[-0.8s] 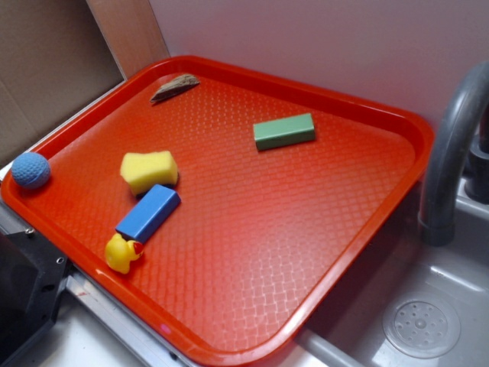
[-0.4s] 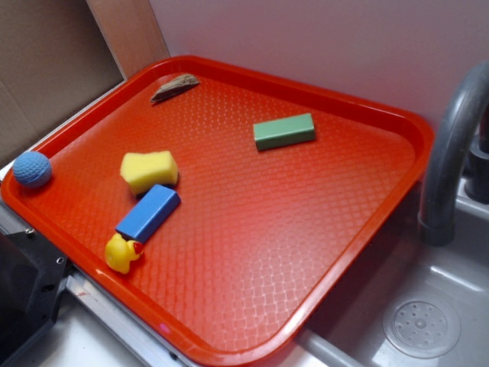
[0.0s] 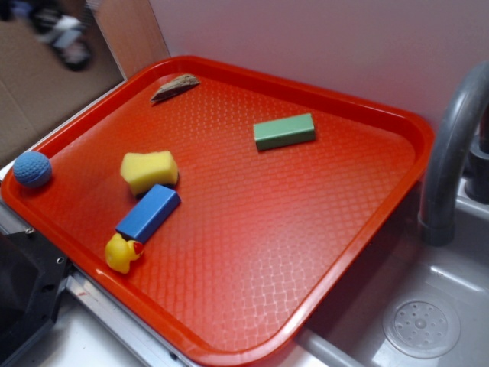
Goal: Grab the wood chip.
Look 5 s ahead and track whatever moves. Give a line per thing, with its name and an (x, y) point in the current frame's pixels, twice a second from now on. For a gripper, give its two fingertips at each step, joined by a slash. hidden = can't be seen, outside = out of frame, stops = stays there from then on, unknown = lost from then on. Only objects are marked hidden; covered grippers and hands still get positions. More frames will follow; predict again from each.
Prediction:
brown wood chip: (175, 88) (175, 88) (175, 88) (175, 88) (175, 88) (175, 88) (175, 88) (176, 88) (180, 89) (185, 91) (186, 93)
robot's right gripper: (65, 39)/(85, 56) (180, 57)/(197, 79) (200, 59)/(219, 81) (182, 54)/(203, 74) (151, 15)/(167, 30) (144, 15)/(164, 33) (159, 49)/(176, 68) (167, 76)/(181, 98) (177, 88)/(191, 109) (188, 82)/(202, 103) (189, 87)/(199, 99)

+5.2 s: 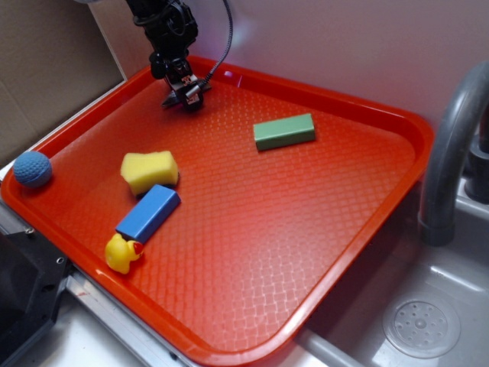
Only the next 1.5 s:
brown wood chip: (186, 93) (184, 95) (145, 96) (106, 33)
yellow sponge: (149, 172) (149, 172) (151, 175) (154, 181)
blue block: (148, 214) (148, 214) (149, 217) (150, 225)
robot's right gripper: (190, 87)/(199, 99) (187, 90)/(197, 100) (145, 141)/(157, 148) (125, 64)/(143, 62)

